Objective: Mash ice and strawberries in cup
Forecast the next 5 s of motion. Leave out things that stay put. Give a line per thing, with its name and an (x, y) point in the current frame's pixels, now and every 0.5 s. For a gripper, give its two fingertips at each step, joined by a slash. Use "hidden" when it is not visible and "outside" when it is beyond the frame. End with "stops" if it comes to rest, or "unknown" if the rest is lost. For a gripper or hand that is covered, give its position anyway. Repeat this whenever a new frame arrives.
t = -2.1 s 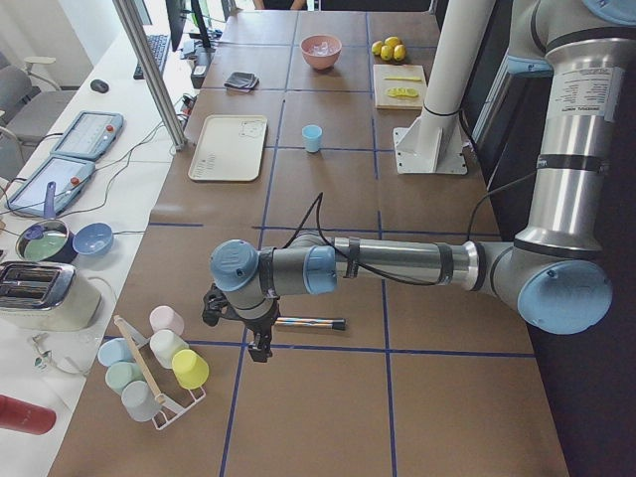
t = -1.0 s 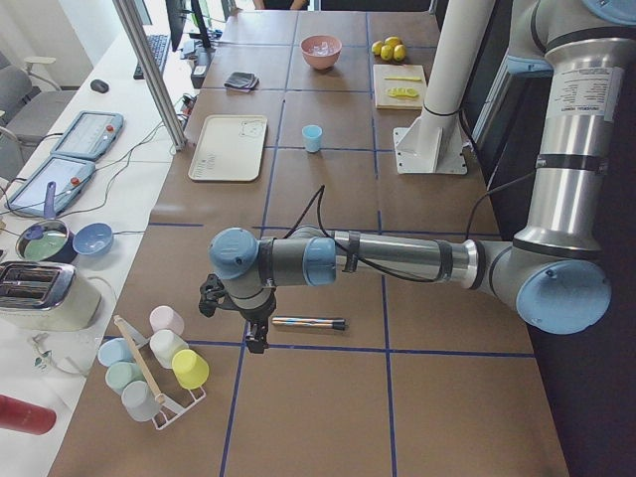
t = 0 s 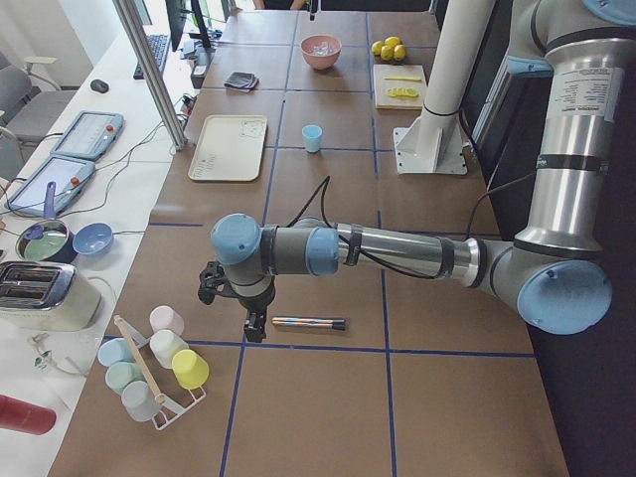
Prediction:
clear ice cube: (326, 48) (326, 48) (326, 48) (326, 48) (326, 48) (326, 48) (326, 47) (326, 46) (326, 46) (323, 30) (315, 28)
robot's left gripper: (262, 336)/(270, 300) (262, 333)/(269, 298) (261, 333)/(269, 298) (261, 333)/(269, 298) (260, 332)/(268, 296) (260, 331)/(268, 296) (260, 329)/(268, 294) (258, 327)/(267, 292) (256, 325)/(265, 290) stops
robot's right gripper: (312, 22)/(309, 14) (319, 33)/(316, 25) (322, 42)/(320, 34) (324, 45)/(321, 37) (325, 46)/(322, 40) (326, 48)/(323, 42) (326, 49)/(324, 42) (327, 50)/(324, 44) (326, 48)/(325, 45) (324, 29)/(323, 27) (312, 23)/(311, 21)

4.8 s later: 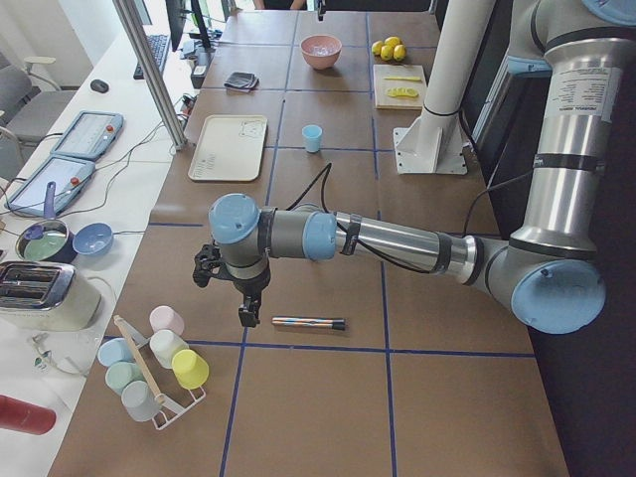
clear ice cube: (321, 21) (309, 36) (312, 78) (313, 99) (313, 113) (313, 127) hidden hidden hidden hidden hidden
robot's right gripper: (320, 22)/(319, 20) (308, 34)/(307, 32) (311, 79)/(310, 76) (314, 116)/(313, 112) (313, 125)/(313, 122) (313, 128)/(312, 124) (313, 130)/(312, 122) (312, 130)/(312, 120) (306, 121)/(306, 106) (300, 68)/(302, 56) (310, 32)/(311, 22)

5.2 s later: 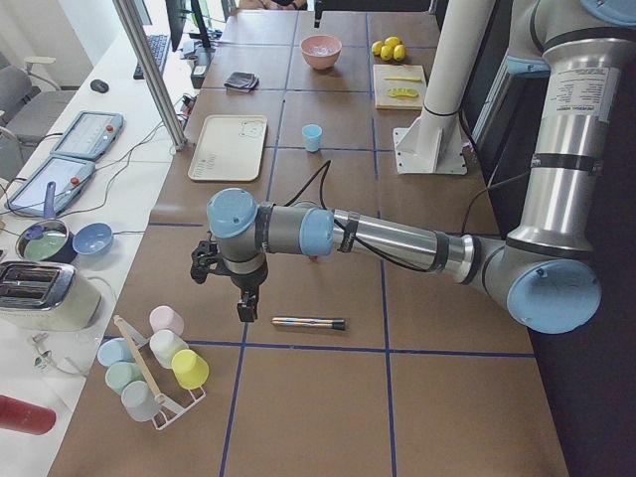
robot's right gripper: (316, 30)/(317, 21) (322, 37)/(323, 29) (323, 44)/(324, 36) (325, 54)/(326, 46) (326, 55)/(326, 48) (327, 55)/(327, 48) (327, 56)/(327, 49) (327, 56)/(327, 50) (326, 55)/(327, 51) (324, 45)/(324, 44) (313, 42)/(313, 40)

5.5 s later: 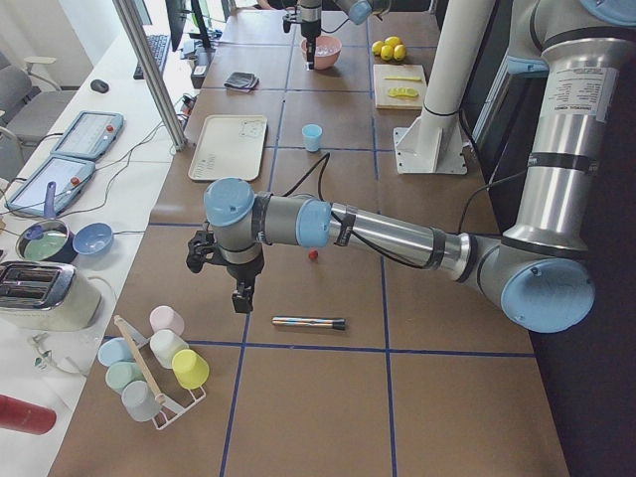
clear ice cube: (311, 69) (311, 89) (311, 109) (311, 129) hidden hidden hidden hidden hidden hidden hidden
robot's right gripper: (311, 69)/(311, 67) (312, 115)/(312, 112) (313, 128)/(314, 125) (312, 131)/(312, 127) (312, 132)/(313, 126) (310, 133)/(312, 122) (299, 115)/(302, 100) (294, 61)/(294, 49) (304, 34)/(304, 24) (313, 38)/(312, 28) (315, 42)/(315, 33)

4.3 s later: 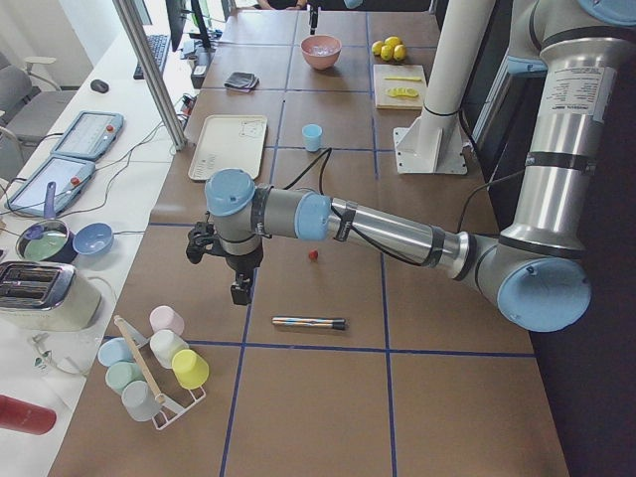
clear ice cube: (318, 52) (318, 52) (318, 52) (318, 52) (318, 52) (318, 52) (318, 52) (317, 49) (315, 39) (313, 44) (313, 82)
robot's right gripper: (312, 36)/(311, 26) (314, 40)/(314, 31) (318, 48)/(317, 39) (319, 51)/(317, 43) (317, 52)/(316, 45) (318, 54)/(316, 47) (318, 54)/(317, 48) (318, 52)/(317, 50) (317, 38)/(316, 36) (311, 42)/(310, 40) (313, 83)/(313, 80)

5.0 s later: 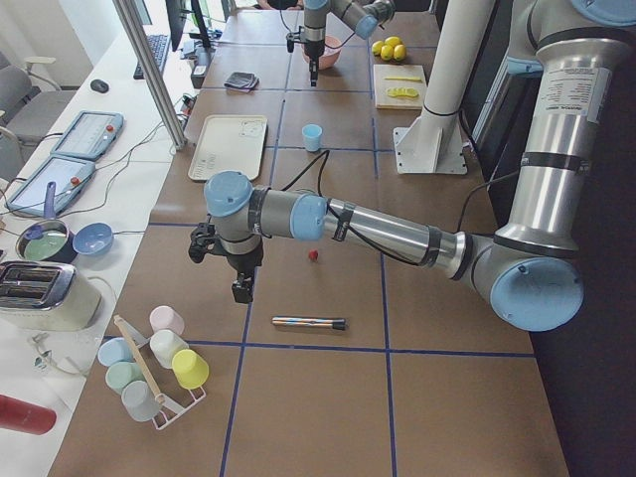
clear ice cube: (313, 85) (314, 108) (314, 124) (315, 127) hidden hidden hidden hidden hidden hidden hidden
robot's left gripper: (249, 299)/(257, 267) (250, 300)/(258, 268) (250, 300)/(259, 268) (250, 300)/(259, 267) (250, 300)/(259, 268) (250, 300)/(259, 268) (251, 297)/(260, 266) (254, 277)/(263, 248) (271, 253)/(275, 228) (294, 255)/(295, 232) (306, 258)/(306, 235)
robot's right gripper: (313, 86)/(313, 83) (311, 119)/(311, 116) (315, 126)/(315, 123) (315, 128)/(315, 124) (315, 129)/(315, 124) (314, 129)/(315, 124) (314, 131)/(314, 120) (307, 122)/(307, 108) (288, 89)/(291, 78) (280, 53)/(281, 43) (279, 30)/(279, 21)

